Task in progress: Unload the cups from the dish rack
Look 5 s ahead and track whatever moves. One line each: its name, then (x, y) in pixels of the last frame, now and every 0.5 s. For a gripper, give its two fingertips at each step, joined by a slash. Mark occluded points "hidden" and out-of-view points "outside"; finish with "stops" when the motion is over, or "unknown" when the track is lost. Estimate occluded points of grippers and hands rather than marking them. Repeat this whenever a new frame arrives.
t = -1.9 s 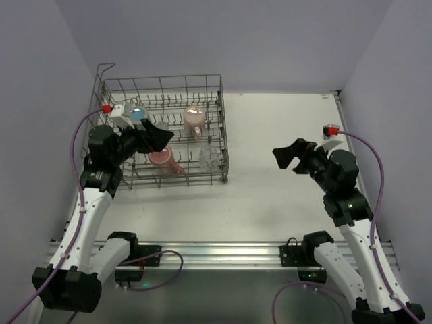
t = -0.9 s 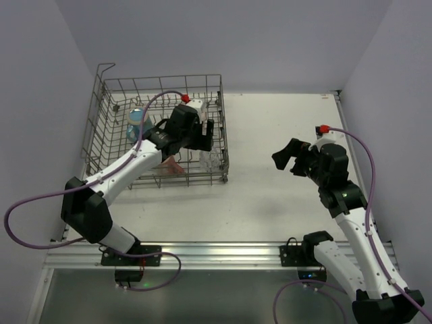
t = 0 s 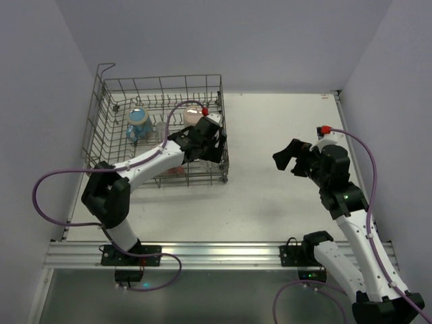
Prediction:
large clear glass: (209, 158) (209, 158) (209, 158) hidden (209, 134) (212, 151) (216, 157) (221, 159) (223, 161) (231, 161) (264, 142)
robot's left gripper: (199, 151)/(219, 156) (202, 151)/(220, 156) (203, 150)/(219, 155) (200, 139)/(217, 144) (196, 125)/(214, 131) (203, 146)/(216, 158) (212, 146)/(222, 161) (217, 149)/(226, 164) (218, 151)/(227, 165) (201, 135)/(219, 152) (186, 136)/(210, 143)
robot's right gripper: (275, 154)/(295, 159) (276, 154)/(296, 159) (275, 154)/(296, 159) (273, 154)/(293, 159) (262, 148)/(279, 154) (245, 141)/(249, 152) (242, 141)/(237, 155) (231, 148)/(227, 157) (226, 152)/(226, 153) (234, 152)/(234, 152) (259, 130)/(259, 131)

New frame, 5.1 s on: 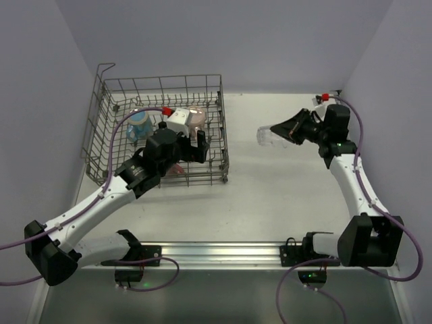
large clear glass: (274, 136) (313, 161) (322, 165) stops
robot's left gripper: (185, 138)/(209, 144) (184, 138)/(208, 144) (182, 140)/(207, 146) (179, 140)/(204, 145) (159, 145)/(185, 144) (141, 127)/(167, 124) (151, 130)/(175, 131) (148, 129)/(171, 129) (153, 130)/(172, 130) (158, 129)/(169, 129) (151, 100)/(164, 99)
robot's right gripper: (272, 128)/(272, 129) (306, 153)/(307, 154) (314, 158)/(314, 159) (311, 162)/(312, 162) (304, 159)/(315, 164) (299, 152)/(314, 158) (294, 155)/(310, 160) (290, 156)/(305, 161) (288, 155)/(304, 160) (287, 155)/(303, 160) (277, 154)/(291, 159)

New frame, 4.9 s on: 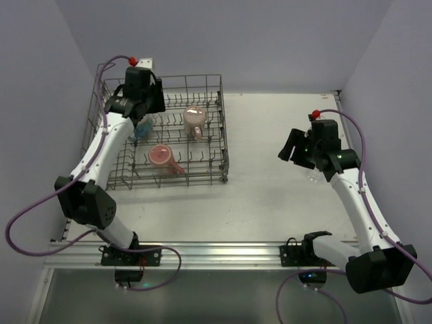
small clear glass: hidden (178, 122) (192, 139) (200, 147) (206, 150) (209, 150) (210, 155) (246, 145) (290, 161) (294, 170) (294, 171)
robot's left gripper: (150, 105)/(163, 104) (179, 112)/(188, 115) (192, 128)/(196, 138) (200, 135)/(202, 146) (208, 139)/(210, 151) (209, 135)/(211, 148) (204, 130)/(212, 150) (167, 115)/(190, 118) (147, 137)/(173, 133) (143, 138)/(169, 133) (138, 144)/(164, 140)
robot's right gripper: (280, 155)/(294, 160) (252, 144)/(260, 150) (235, 144)/(235, 154) (219, 142)/(216, 154) (209, 142)/(208, 149) (209, 140)/(208, 143) (210, 145)/(210, 145) (243, 137)/(243, 137) (286, 155)/(286, 155) (289, 168)/(290, 168) (288, 169)/(289, 169)

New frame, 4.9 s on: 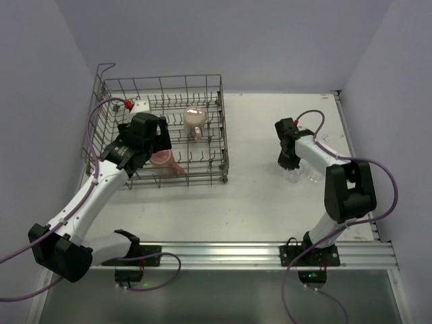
robot's left gripper: (139, 143)/(164, 139) (137, 144)/(162, 140) (147, 132)/(172, 128) (167, 123)/(191, 119) (179, 118)/(202, 113) (183, 118)/(206, 114) (185, 117)/(207, 114) (184, 119)/(206, 116) stops
robot's right gripper: (288, 169)/(289, 169) (286, 169)/(291, 171) (285, 161)/(299, 166) (289, 154)/(309, 163) (288, 158)/(308, 167) (286, 161)/(306, 169) stops

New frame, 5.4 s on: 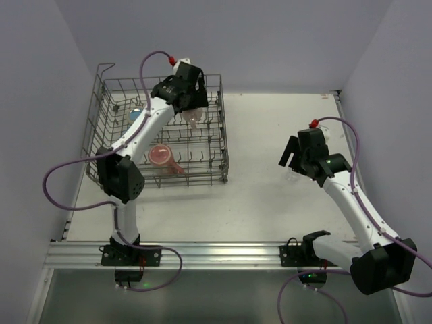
pale pink glossy mug: (192, 109) (196, 118) (203, 123) (205, 124) (206, 126) (207, 127) (207, 127) (205, 126) (206, 127) (207, 132) (212, 136)
robot's left gripper: (180, 106)/(202, 102) (181, 112)/(203, 110) (193, 120)/(208, 120) (197, 122)/(204, 120) (199, 125)/(203, 123) (201, 126)/(204, 124) (202, 126)/(204, 124) (199, 126)/(202, 124) (202, 128)/(206, 127) (202, 132)/(205, 137) (204, 140)/(204, 151)
robot's right gripper: (284, 161)/(304, 169) (257, 153)/(273, 162) (243, 154)/(244, 160) (227, 152)/(223, 154) (216, 144)/(212, 145) (205, 146)/(202, 147) (201, 146)/(199, 146) (199, 145)/(199, 145) (200, 147)/(200, 147) (203, 153)/(203, 152) (217, 158)/(216, 157)

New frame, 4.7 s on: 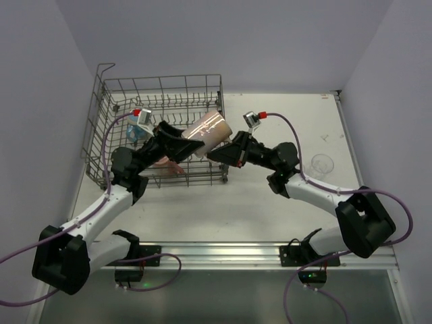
pale pink glossy mug: (209, 134) (213, 138) (213, 132) (210, 129) (205, 131) (206, 131) (208, 134) (208, 138) (207, 145) (206, 151) (208, 153)
robot's left gripper: (202, 134)/(203, 142) (206, 140)/(205, 150) (206, 136)/(205, 145) (206, 128)/(205, 136) (206, 129)/(206, 134) (205, 129)/(207, 134) (209, 133)/(211, 136) (207, 134)/(209, 137) (207, 141)/(207, 147) (206, 148)/(207, 154) (208, 149)/(209, 155)
robot's right gripper: (209, 154)/(208, 154) (218, 157)/(217, 157) (216, 154)/(215, 153) (210, 150)/(209, 150) (202, 152)/(201, 152) (202, 153)/(202, 152) (202, 162)/(204, 160) (224, 157)/(227, 155) (237, 148)/(239, 146) (239, 144)/(239, 140) (222, 143)/(222, 140)

